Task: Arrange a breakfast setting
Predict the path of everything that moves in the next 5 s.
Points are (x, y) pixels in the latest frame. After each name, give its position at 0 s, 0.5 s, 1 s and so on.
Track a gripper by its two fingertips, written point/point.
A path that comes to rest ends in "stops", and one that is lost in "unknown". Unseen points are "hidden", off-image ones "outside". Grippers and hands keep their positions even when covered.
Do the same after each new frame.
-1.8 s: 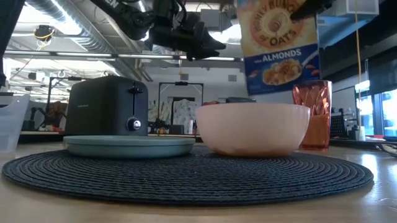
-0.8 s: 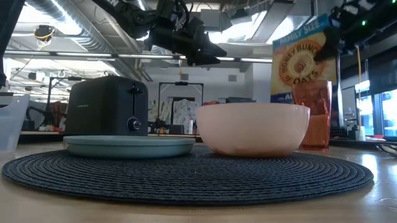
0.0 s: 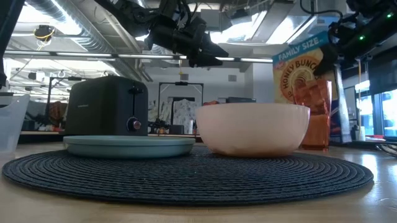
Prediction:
robot's left gripper: (223, 62)/(228, 55) (223, 63)/(227, 56) (214, 57)/(219, 48) (171, 46)/(173, 38) (132, 35)/(142, 35) (117, 50)/(118, 53) (112, 64)/(108, 67) (109, 76)/(105, 79) (109, 78)/(104, 81) (108, 80)/(104, 82) (106, 84)/(102, 86)
robot's right gripper: (314, 74)/(325, 74) (312, 63)/(323, 63) (311, 8)/(318, 16) outside/(305, 11) outside outside (277, 12)/(274, 19) stops

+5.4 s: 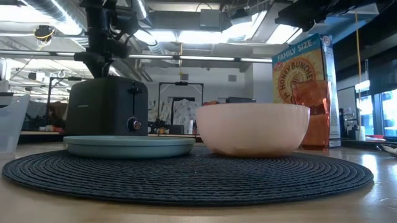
slice of toast: hidden hidden (102, 89) (109, 70) (117, 50) (123, 59) (123, 96) (126, 111) (127, 120) hidden hidden
robot's left gripper: (103, 83)/(99, 85) (102, 84)/(99, 85) (101, 83)/(100, 84) (118, 57)/(117, 58) (121, 33)/(120, 32) (138, 41)/(137, 38) (128, 78)/(128, 75) (134, 92)/(134, 89) (143, 114)/(143, 112) (151, 115)/(155, 107) (125, 85)/(126, 78)

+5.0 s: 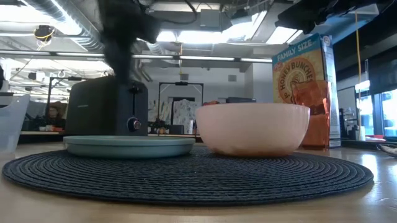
robot's left gripper: (125, 85)/(126, 78) outside outside outside outside outside outside outside outside outside (98, 49)/(98, 49)
robot's right gripper: (277, 19)/(275, 25) (275, 10)/(273, 16) (274, 4)/(272, 10) stops

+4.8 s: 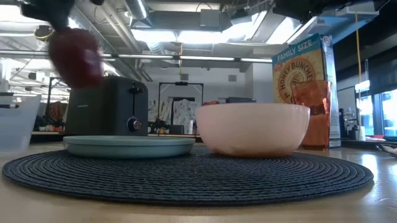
red apple: (76, 58) (114, 103) (124, 112) (126, 114) stops
robot's left gripper: (62, 34)/(62, 33) (118, 79)/(118, 79) (121, 78)/(121, 78) (116, 80)/(117, 79) (117, 86)/(121, 80) (162, 65)/(164, 62) (223, 24)/(224, 21) (221, 35)/(222, 33) (220, 30)/(222, 27) (217, 34)/(220, 31) (217, 31)/(219, 29)
robot's right gripper: (274, 5)/(272, 11) (274, 5)/(272, 11) (274, 6)/(272, 12) (275, 7)/(272, 13) (275, 7)/(272, 13) (277, 26)/(277, 32) (305, 66)/(308, 71) (314, 67)/(318, 72) (323, 95)/(330, 99) (334, 98)/(343, 105) (368, 129)/(384, 130)

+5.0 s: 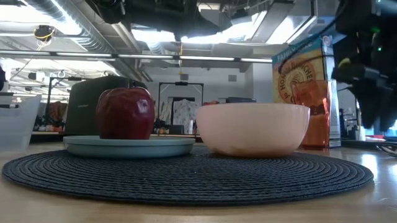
red apple: (125, 115) (125, 115) (125, 115) (125, 115) (125, 115) (125, 115) (125, 115) (116, 115) (105, 115) (101, 115) (99, 115)
metal spoon with white and teal handle: (390, 149) (390, 149) (381, 150) (362, 130) (349, 102) (341, 99) (339, 117) (321, 135) (304, 135) (305, 143) (307, 151)
pink bowl: (252, 129) (252, 129) (252, 129) (252, 129) (252, 129) (252, 129) (252, 129) (241, 128) (232, 128) stops
light teal plate: (129, 146) (129, 146) (129, 146) (129, 146) (129, 146) (129, 146) (129, 146) (121, 146) (111, 146) (108, 146) (107, 146)
robot's left gripper: (217, 31)/(219, 29) (185, 38)/(187, 38) (179, 39)/(181, 39) (177, 40)/(180, 40) (175, 42)/(178, 42) (175, 43)/(177, 43) (174, 45)/(177, 45) (173, 46)/(176, 46) (173, 47)/(175, 47) stops
robot's right gripper: (368, 129)/(384, 130) outside outside (374, 132)/(375, 132) outside (322, 87)/(322, 88) (347, 114)/(348, 115) (309, 136)/(311, 138) (288, 135)/(290, 136) (293, 136)/(297, 137) (283, 124)/(302, 136)

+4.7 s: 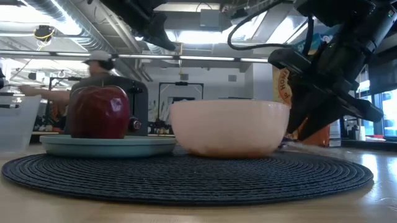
pink bowl: (230, 128) (229, 128) (228, 128) (210, 128) (198, 129) (198, 129) (198, 129) (202, 130) stops
light teal plate: (108, 146) (107, 146) (105, 146) (94, 145) (91, 145) (91, 145) (91, 145) (102, 150) stops
robot's left gripper: (172, 48)/(174, 49) (172, 49)/(174, 49) (172, 49)/(174, 49) (170, 51)/(172, 52) (162, 61)/(164, 62) (103, 110)/(105, 111) (62, 137)/(64, 138) (81, 137)/(83, 135) (104, 125)/(106, 123) (158, 65)/(160, 62) (179, 53)/(181, 51)
robot's right gripper: (288, 133)/(297, 138) (299, 117)/(311, 131) (287, 128)/(291, 138) (255, 138)/(259, 142) (242, 131)/(246, 134) (255, 79)/(257, 84) (266, 67)/(267, 70) (267, 74)/(269, 76) (284, 69)/(286, 70) (306, 78)/(309, 79) (312, 82)/(313, 83)

